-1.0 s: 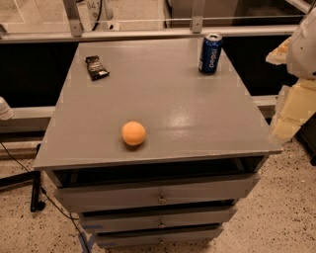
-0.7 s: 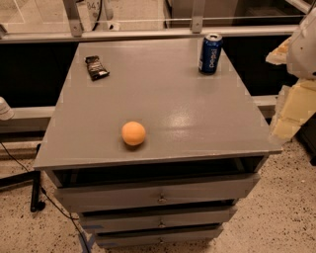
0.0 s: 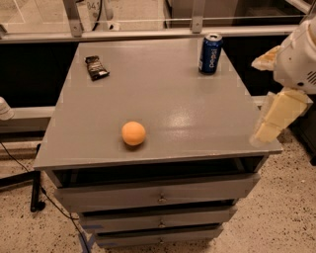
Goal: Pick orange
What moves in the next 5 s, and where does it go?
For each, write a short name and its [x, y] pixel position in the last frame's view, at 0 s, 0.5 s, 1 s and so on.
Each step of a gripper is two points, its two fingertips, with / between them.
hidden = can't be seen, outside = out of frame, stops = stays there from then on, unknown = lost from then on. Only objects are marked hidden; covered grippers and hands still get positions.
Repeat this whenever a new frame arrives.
orange: [133, 133] [133, 133] [133, 133] [133, 133] [133, 133] [133, 133] [133, 133] [133, 133] [133, 133] [133, 133] [143, 126]
robot gripper: [253, 143]/[252, 65] [224, 146]/[227, 75] [194, 148]/[201, 85] [187, 148]/[196, 86] [184, 147]/[193, 86] [179, 146]/[189, 88] [163, 142]/[178, 92] [144, 150]/[164, 93] [126, 156]/[148, 99] [116, 147]/[131, 113] [123, 133]/[132, 111]

